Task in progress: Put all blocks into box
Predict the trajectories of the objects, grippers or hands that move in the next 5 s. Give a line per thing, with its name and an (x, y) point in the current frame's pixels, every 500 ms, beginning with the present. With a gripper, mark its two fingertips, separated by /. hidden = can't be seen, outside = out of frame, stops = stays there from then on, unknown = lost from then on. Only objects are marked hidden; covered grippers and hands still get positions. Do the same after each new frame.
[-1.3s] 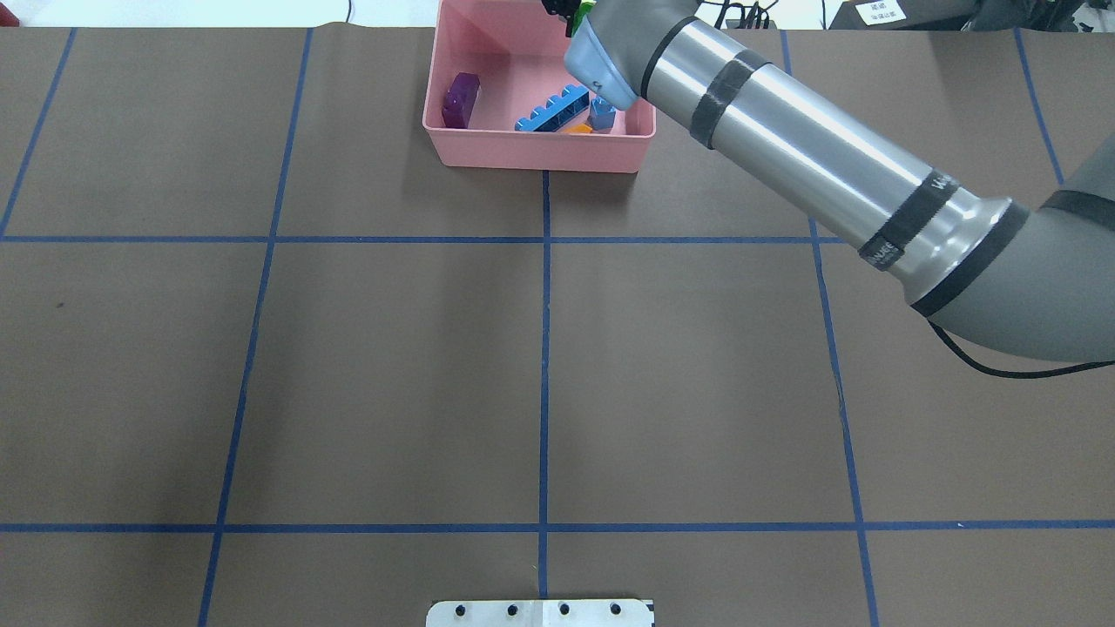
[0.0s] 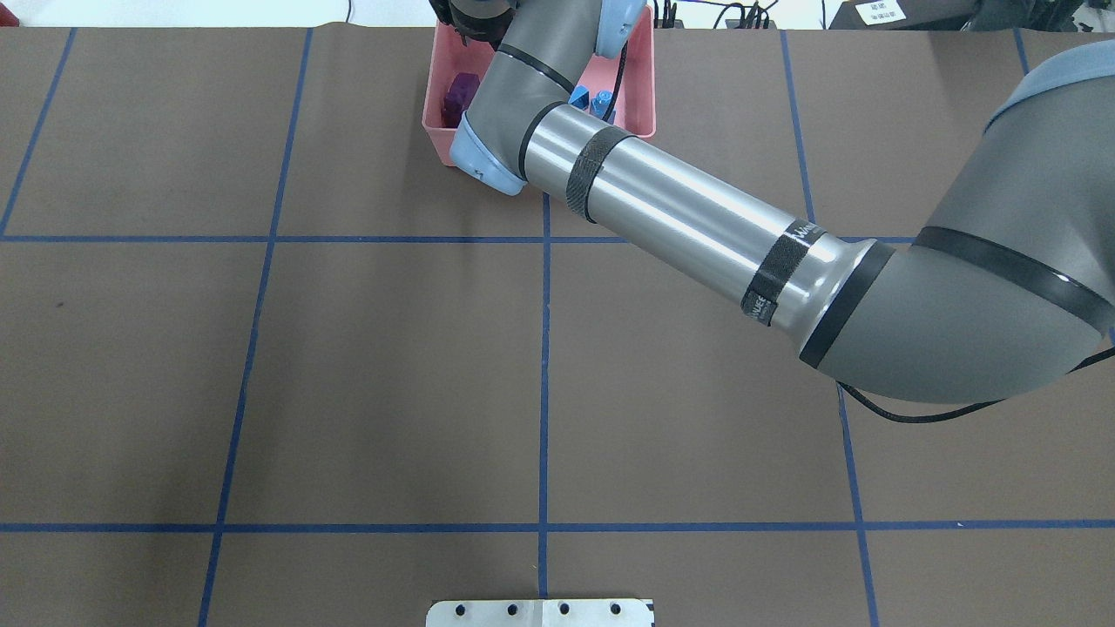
robot's right gripper: (463, 40)/(517, 69) (475, 35)/(538, 57) (585, 35)/(655, 48) (794, 69)/(863, 71) (1011, 156)/(1078, 146) outside outside outside stops

